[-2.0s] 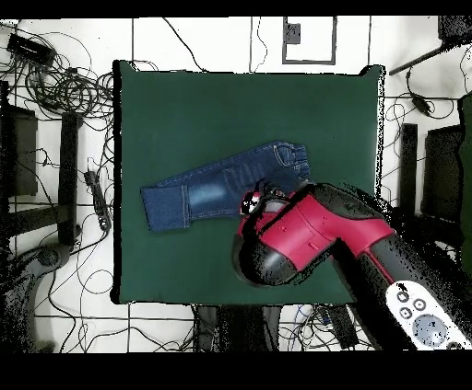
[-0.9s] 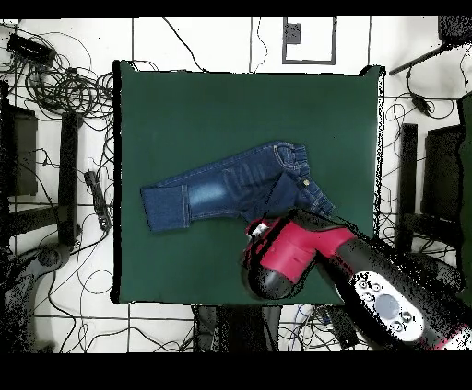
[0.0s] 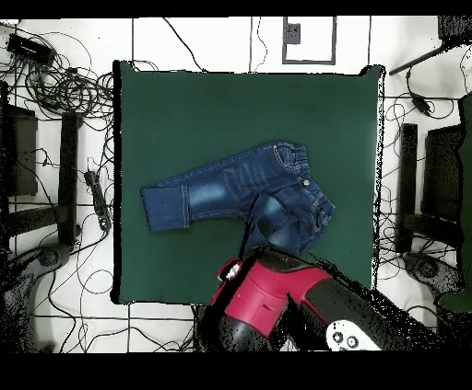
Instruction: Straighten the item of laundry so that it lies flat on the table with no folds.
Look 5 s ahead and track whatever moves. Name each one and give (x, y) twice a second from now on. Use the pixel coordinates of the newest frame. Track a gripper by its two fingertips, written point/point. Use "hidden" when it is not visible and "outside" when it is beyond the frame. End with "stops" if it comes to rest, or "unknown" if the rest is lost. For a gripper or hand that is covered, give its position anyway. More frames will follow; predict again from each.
blue denim jeans: (248, 200) (247, 203) (246, 208) (245, 212) (244, 216) (243, 216) (243, 217) stops
gripper: (252, 265)/(252, 265) (232, 267)/(232, 267) (208, 283)/(208, 283) (198, 311)/(198, 311) (191, 324)/(191, 324) (182, 323)/(182, 323) (170, 317)/(170, 317) (161, 310)/(161, 310) (156, 304)/(156, 304) (155, 291)/(166, 301) (176, 284)/(186, 295)

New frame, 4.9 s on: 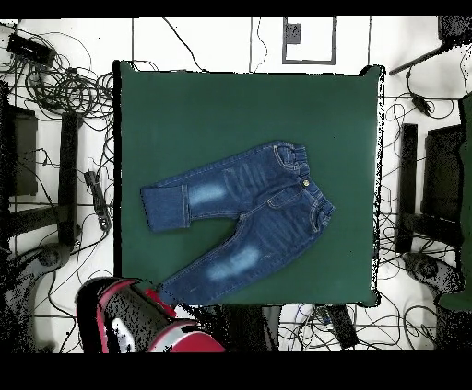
gripper: (169, 286)/(180, 296) (226, 266)/(233, 280) (271, 261)/(279, 273) (271, 249)/(282, 259) (277, 226)/(287, 237) (282, 201)/(291, 212) (286, 188)/(294, 199) (292, 184)/(300, 195) (298, 186)/(306, 196) stops

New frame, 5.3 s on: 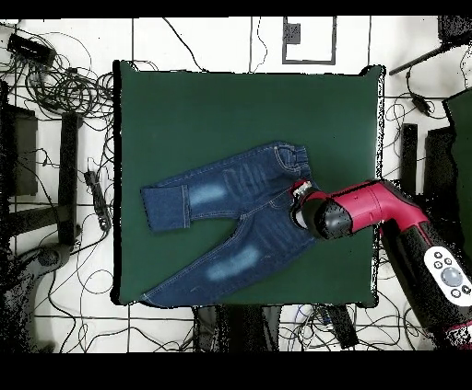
blue denim jeans: (241, 219) (242, 219) (242, 219) (243, 219) (243, 219) (243, 218) (244, 218) (249, 216) (253, 214) (257, 212) (261, 211)
gripper: (298, 186)/(306, 196) (298, 184)/(306, 194) (298, 184)/(306, 194) (298, 184)/(306, 194) (298, 183)/(307, 194) (298, 183)/(307, 193) (300, 182)/(308, 192) (305, 178)/(313, 188) (311, 173)/(318, 183) (312, 171)/(320, 182) (316, 168)/(323, 179)

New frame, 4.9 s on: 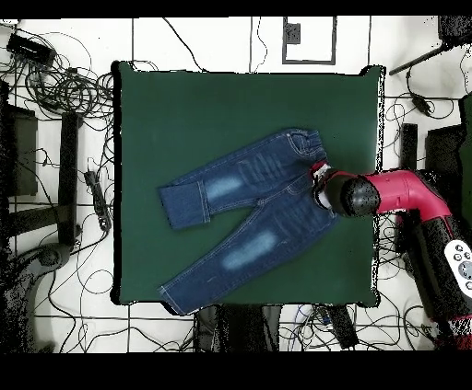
blue denim jeans: (260, 211) (267, 208) (277, 204) (283, 200) stops
gripper: (315, 169)/(323, 179) (321, 165)/(330, 174) (332, 158)/(342, 167) (340, 155)/(348, 164) (347, 160)/(347, 160) (346, 161)/(346, 161) (333, 159)/(344, 168) (331, 166)/(342, 174) (326, 165)/(338, 173) (302, 164)/(313, 173) (280, 162)/(291, 171)

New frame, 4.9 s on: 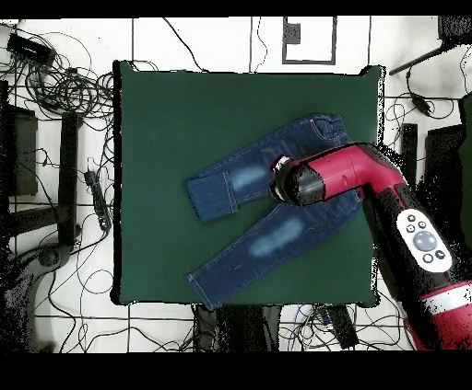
gripper: (284, 163)/(296, 172) (262, 160)/(273, 169) (243, 162)/(253, 172) (231, 172)/(241, 181) (231, 172)/(241, 181) (227, 174)/(238, 182) (223, 181)/(234, 189) (218, 184)/(229, 193) (212, 183)/(223, 192) (212, 183)/(222, 192) (212, 184)/(214, 185)

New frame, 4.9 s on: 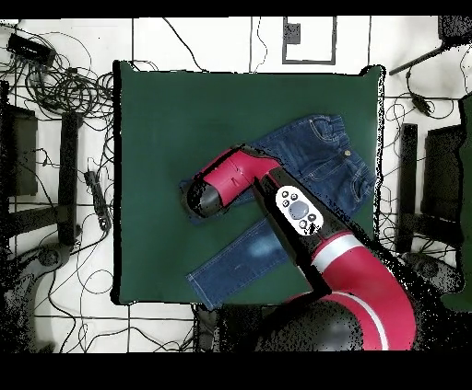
gripper: (212, 184)/(214, 186) (213, 185)/(213, 185) (213, 185)/(213, 185) (204, 187)/(204, 187) (190, 190)/(190, 190) (186, 195)/(186, 195) (178, 203)/(178, 203) (164, 210)/(164, 210) (162, 211)/(162, 211) (162, 211)/(162, 211) (160, 215)/(160, 215)

